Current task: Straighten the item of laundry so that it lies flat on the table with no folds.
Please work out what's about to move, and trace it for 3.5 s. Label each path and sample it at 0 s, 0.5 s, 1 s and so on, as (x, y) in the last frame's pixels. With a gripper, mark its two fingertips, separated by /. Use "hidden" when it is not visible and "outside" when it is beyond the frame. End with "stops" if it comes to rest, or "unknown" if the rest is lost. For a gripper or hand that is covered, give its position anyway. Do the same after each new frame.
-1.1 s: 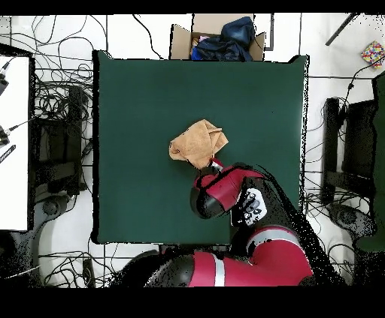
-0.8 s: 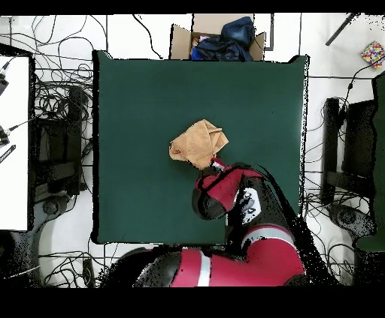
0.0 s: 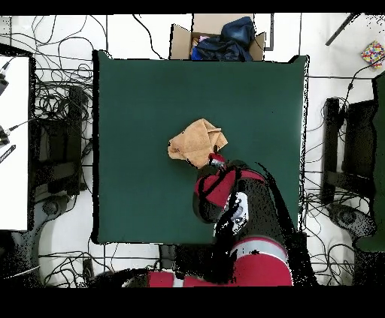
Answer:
robot gripper: (215, 146)/(206, 162) (217, 144)/(208, 160) (217, 143)/(208, 159) (215, 144)/(206, 160) (215, 144)/(208, 157) (214, 145)/(210, 154) (210, 147)/(208, 155) (193, 156)/(192, 163)

